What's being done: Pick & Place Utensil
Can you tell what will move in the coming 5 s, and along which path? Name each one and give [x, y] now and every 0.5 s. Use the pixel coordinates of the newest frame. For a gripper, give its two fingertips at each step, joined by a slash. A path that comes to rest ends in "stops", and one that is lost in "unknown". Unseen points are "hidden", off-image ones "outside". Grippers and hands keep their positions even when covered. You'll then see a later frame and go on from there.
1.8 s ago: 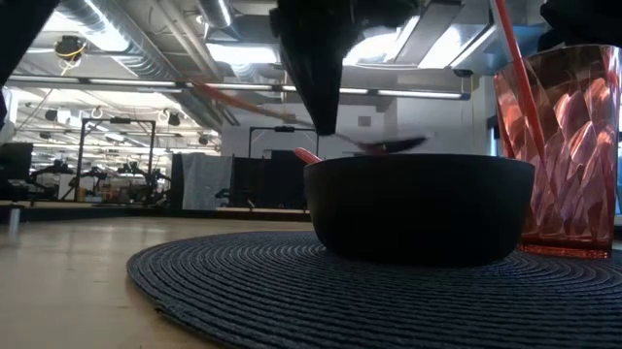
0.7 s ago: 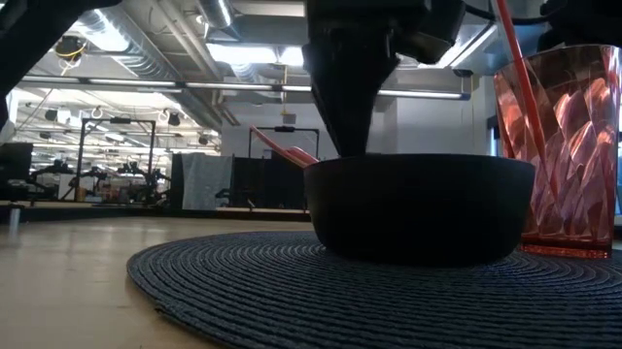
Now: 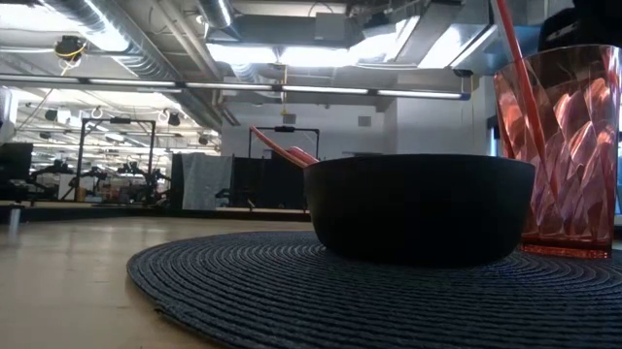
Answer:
robot's left gripper: outside outside outside outside [150, 8]/[150, 8] [154, 67]/[154, 67] [163, 83]/[163, 83] [168, 89]/[168, 88] stops
robot's right gripper: outside outside outside outside [530, 11]/[530, 11] [507, 54]/[507, 54] [499, 66]/[499, 66] [500, 64]/[497, 66] stops

